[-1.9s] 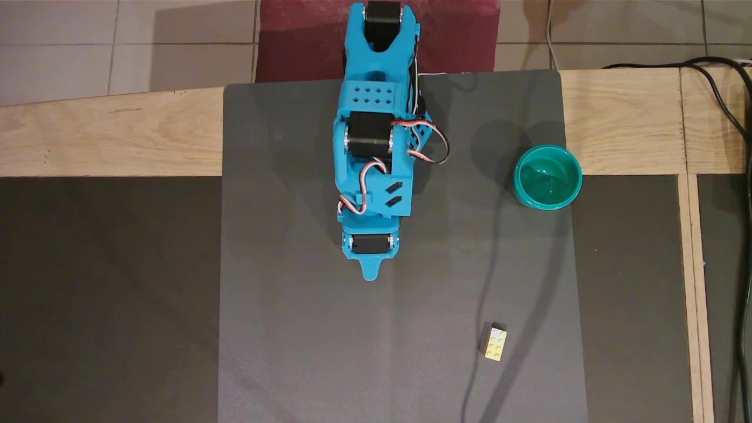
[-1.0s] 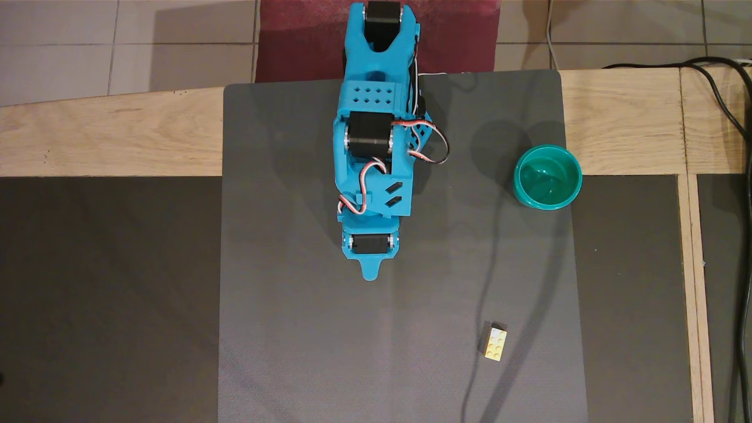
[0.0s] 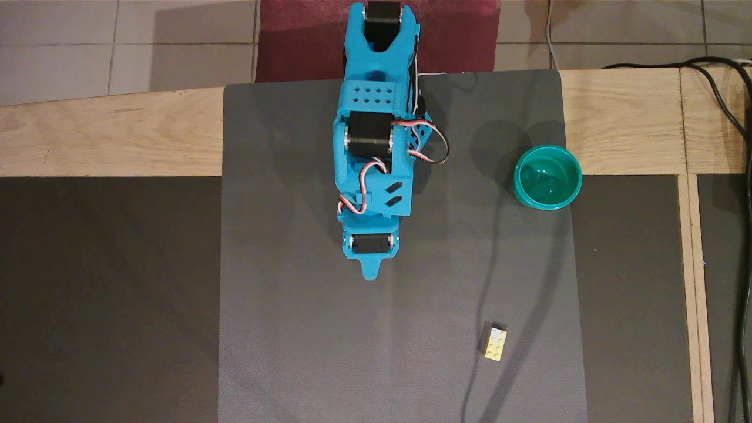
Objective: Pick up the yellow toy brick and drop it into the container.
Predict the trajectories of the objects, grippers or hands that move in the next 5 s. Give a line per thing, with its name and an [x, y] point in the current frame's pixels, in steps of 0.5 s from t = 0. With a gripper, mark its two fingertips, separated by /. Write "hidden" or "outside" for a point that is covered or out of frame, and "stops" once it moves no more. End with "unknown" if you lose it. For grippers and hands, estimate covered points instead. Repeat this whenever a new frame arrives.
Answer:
blue robot gripper: [370, 278]/[370, 273] [408, 268]/[407, 262] [455, 315]/[450, 308] [502, 308]/[491, 303] [508, 323]/[484, 317] [515, 333]/[477, 324] [511, 343]/[470, 333] [510, 347]/[470, 337] [506, 347]/[475, 338] [499, 345]/[479, 340] [525, 341]/[505, 337]

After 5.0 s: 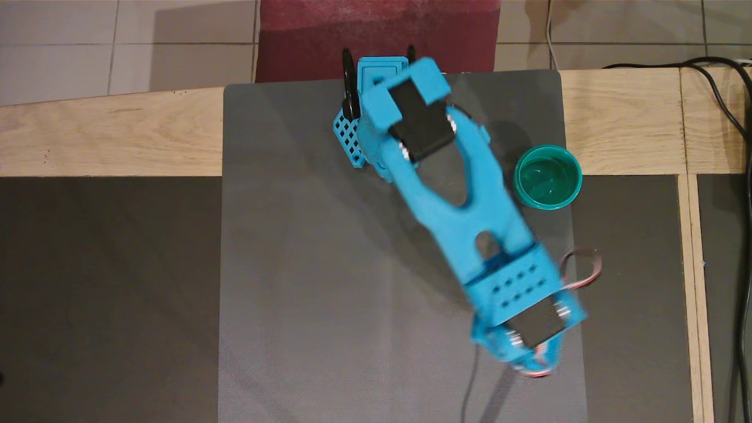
yellow toy brick: hidden hidden [568, 186] [570, 168] hidden hidden hidden [537, 184] stops
blue robot gripper: [525, 341]/[505, 337] [574, 229]/[561, 234] [574, 180]/[564, 194] [573, 156]/[564, 171] [569, 158]/[558, 176] [564, 165]/[550, 186] [537, 209]/[522, 226] [435, 340]/[431, 331] [392, 266]/[392, 258] [376, 266]/[376, 259] [384, 269]/[384, 263]

